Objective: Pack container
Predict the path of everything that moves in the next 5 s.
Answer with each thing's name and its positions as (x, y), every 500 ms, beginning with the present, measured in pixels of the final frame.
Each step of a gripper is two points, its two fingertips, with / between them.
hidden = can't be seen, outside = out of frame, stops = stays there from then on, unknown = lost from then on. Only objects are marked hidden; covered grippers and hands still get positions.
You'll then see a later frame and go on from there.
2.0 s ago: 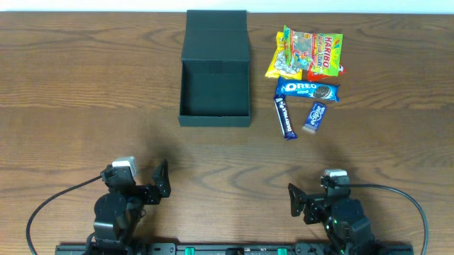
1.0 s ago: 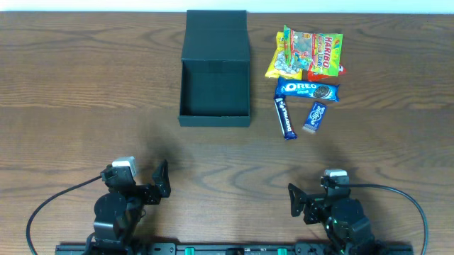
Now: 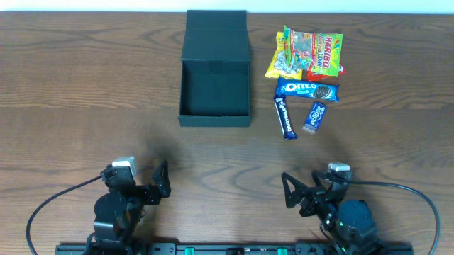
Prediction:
green Haribo bag: (314, 52) (314, 52) (314, 52) (314, 52) (312, 50) (314, 47) (305, 23) (216, 68) (205, 89) (208, 92) (208, 92)
right gripper: (283, 174)/(315, 171) (279, 156)/(311, 149) (285, 74)/(318, 71) (296, 52)/(329, 53) (306, 50)/(330, 52) (310, 51)/(324, 52) (304, 25)/(316, 27) (223, 57)/(230, 62) (206, 76)/(214, 83) (208, 82)/(235, 93) (252, 73)/(277, 94)

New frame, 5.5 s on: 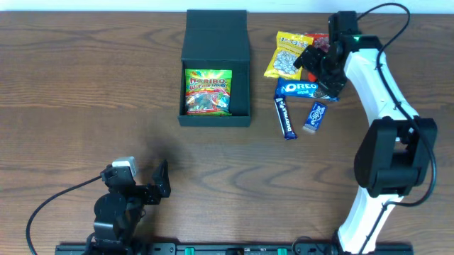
blue Oreo pack: (307, 89) (307, 88) (307, 87) (312, 93) (293, 74) (248, 55) (233, 73) (235, 86) (236, 91) stops
yellow candy bag: (288, 56) (288, 56) (288, 56) (288, 56) (288, 56) (288, 56) (288, 56) (288, 56) (288, 56) (289, 56) (283, 45)
Dairy Milk chocolate bar: (285, 118) (285, 118) (285, 118) (288, 128) (291, 134) stops
right gripper: (297, 64)/(319, 94) (295, 66)/(315, 97) (292, 69)/(312, 99) (298, 78)/(314, 102) (282, 66)/(297, 82) (240, 56)/(256, 65) (231, 65)/(249, 74) (245, 50)/(274, 55) (260, 50)/(294, 54) (270, 55)/(297, 59) (267, 43)/(289, 47)

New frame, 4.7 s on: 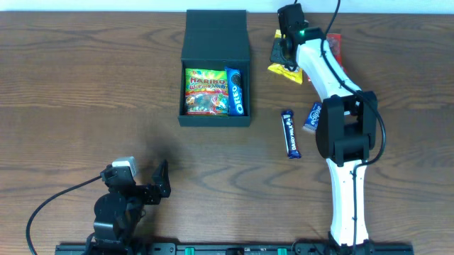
yellow candy bag: (289, 56) (278, 38) (211, 73) (207, 84) (204, 91) stops
red Hacks bag: (325, 57) (325, 57) (325, 57) (325, 57) (325, 57) (325, 55) (322, 47) (306, 42) (268, 60) (230, 77) (200, 91)
right gripper: (273, 55)/(295, 59) (263, 35)/(285, 39) (196, 75)/(219, 69) (229, 53)/(258, 49) (268, 41)/(302, 39) (307, 42)/(339, 44) (308, 46)/(328, 47) (292, 40)/(313, 42) (254, 56)/(277, 58) (215, 72)/(241, 75) (190, 75)/(219, 80)

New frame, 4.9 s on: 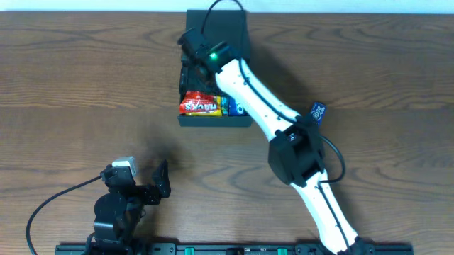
left gripper: (128, 160)/(165, 160) (128, 160)/(165, 160) (128, 160)/(165, 160) (125, 160)/(162, 159) (121, 158)/(158, 156) (124, 153)/(161, 152) (131, 139)/(168, 140) (140, 115)/(179, 117) (208, 94)/(240, 113) (253, 91)/(282, 112) (278, 100)/(306, 114)
right gripper: (184, 85)/(212, 89) (200, 68)/(224, 73) (204, 81)/(216, 82) (212, 72)/(219, 74) (198, 82)/(203, 85) (189, 97)/(194, 100) (210, 79)/(216, 82) (256, 25)/(263, 30) (320, 20)/(324, 24) (360, 22)/(364, 26) (373, 20)/(377, 25)

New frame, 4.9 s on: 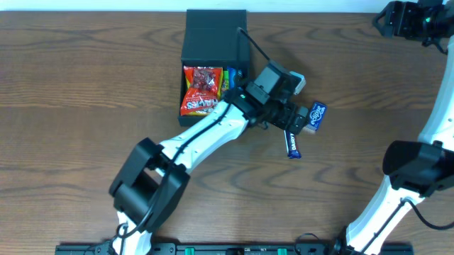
Dairy Milk chocolate bar: (291, 134) (291, 134) (291, 134) (283, 132) (282, 131) (281, 131) (248, 102) (215, 72) (225, 89) stops
left gripper: (278, 96)/(307, 111) (277, 113)/(304, 126) (277, 125)/(301, 136) (279, 131)/(289, 137) (277, 130)/(287, 136) (277, 130)/(287, 136) (244, 101)/(254, 105) (211, 71)/(221, 74) (220, 85)/(231, 89) (155, 18)/(188, 19) (132, 16)/(167, 14)
right gripper: (372, 21)/(377, 25) (374, 17)/(377, 21) (374, 14)/(378, 19) (375, 13)/(378, 18) (373, 14)/(377, 19) (373, 14)/(377, 19) (369, 17)/(373, 22) (364, 19)/(370, 25) (353, 23)/(362, 32) (296, 86)/(325, 97) (295, 104)/(326, 118)

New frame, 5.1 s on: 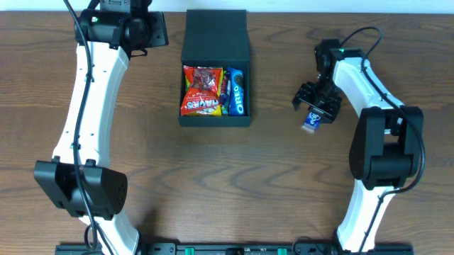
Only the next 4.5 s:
green Haribo bag: (206, 92) (206, 92) (206, 92) (206, 92) (206, 92) (206, 92) (206, 92) (207, 93) (207, 97) (211, 102)
blue Oreo pack: (236, 91) (236, 91) (236, 91) (236, 91) (236, 91) (236, 91) (236, 91) (236, 92) (236, 99) (240, 104)
yellow candy bag: (203, 92) (203, 92) (203, 92) (203, 92) (203, 92) (203, 92) (203, 92) (203, 93) (204, 97) (207, 103)
red Hacks bag: (201, 90) (201, 90) (201, 90) (201, 90) (201, 90) (201, 90) (201, 90) (202, 91) (202, 94) (206, 100)
Dairy Milk chocolate bar: (225, 89) (225, 89) (225, 89) (225, 89) (225, 89) (225, 89) (225, 89) (225, 90) (225, 95) (229, 100)
blue Eclipse mint tin: (314, 117) (310, 113) (293, 76) (257, 87) (240, 97) (240, 97) (240, 97) (241, 98) (240, 105) (244, 110)
dark box with hinged lid: (215, 69) (215, 69) (215, 69) (215, 69) (215, 69) (215, 69) (215, 69) (215, 70) (218, 75) (222, 79)
left gripper: (128, 16)/(162, 13) (128, 16)/(163, 13) (131, 18)/(159, 16) (135, 28)/(153, 27) (147, 41)/(158, 41) (165, 54)/(171, 55) (175, 54)/(179, 56) (178, 58)/(180, 60) (180, 68)/(182, 70) (185, 74)/(187, 76)
right gripper: (294, 108)/(326, 122) (299, 107)/(319, 117) (285, 74)/(304, 79) (244, 76)/(266, 79) (237, 74)/(253, 76) (254, 63)/(261, 65) (256, 56)/(259, 59) (252, 59)/(254, 63) (253, 69)/(256, 73) (257, 73)/(260, 77)

